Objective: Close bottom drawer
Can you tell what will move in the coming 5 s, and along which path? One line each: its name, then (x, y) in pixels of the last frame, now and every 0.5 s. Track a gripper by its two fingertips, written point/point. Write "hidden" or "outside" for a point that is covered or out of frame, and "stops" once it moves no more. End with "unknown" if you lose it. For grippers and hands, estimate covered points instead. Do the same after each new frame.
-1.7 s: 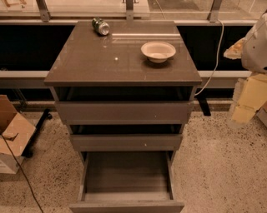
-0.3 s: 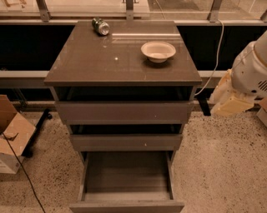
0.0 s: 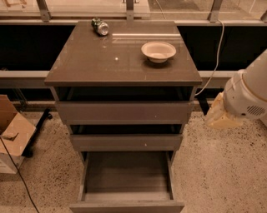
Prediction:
robot gripper with yellow fingers: (206, 120)/(208, 124) (203, 131)/(205, 135) (199, 137)/(201, 141) (193, 143)/(195, 147) (184, 153)/(186, 158) (179, 163)/(182, 167) (175, 173)/(177, 177) (174, 175)/(176, 179) (172, 181)/(175, 184) (170, 190)/(172, 194) (171, 196)/(173, 200)

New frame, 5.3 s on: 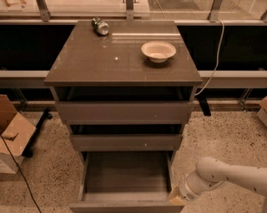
grey drawer: (127, 182) (127, 182) (127, 182) (127, 182) (127, 181) (127, 179) (127, 176) (127, 170) (127, 169) (127, 167) (127, 166)
robot gripper with yellow fingers: (168, 198)/(170, 202) (163, 204)/(165, 208) (161, 208)/(164, 211) (160, 210)/(162, 211) (159, 211)/(161, 211) (157, 210)/(159, 211) (156, 207)/(158, 210) (152, 199)/(154, 202) (150, 194)/(152, 197) (148, 189)/(150, 193) (146, 181)/(149, 185)

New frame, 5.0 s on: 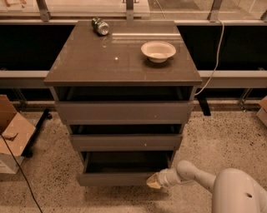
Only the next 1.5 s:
grey drawer: (127, 166) (127, 162) (127, 159) (127, 157)
robot gripper with yellow fingers: (146, 181)/(149, 185) (146, 178)/(148, 181) (149, 172)/(147, 188) (152, 165)/(146, 195)

